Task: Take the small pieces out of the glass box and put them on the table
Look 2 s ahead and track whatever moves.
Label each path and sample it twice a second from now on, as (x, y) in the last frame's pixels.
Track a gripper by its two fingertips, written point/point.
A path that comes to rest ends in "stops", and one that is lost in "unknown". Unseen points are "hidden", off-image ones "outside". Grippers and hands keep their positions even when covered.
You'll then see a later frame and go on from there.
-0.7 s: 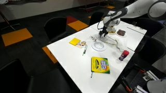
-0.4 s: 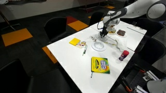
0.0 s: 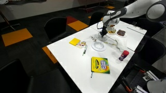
small decorative piece: (102, 37) (101, 34) (97, 33) (95, 39) (95, 39)
gripper: (102, 37)/(102, 37) (101, 34)/(101, 34) (98, 32)/(98, 32) (96, 37)/(95, 38) (101, 31)/(97, 33)

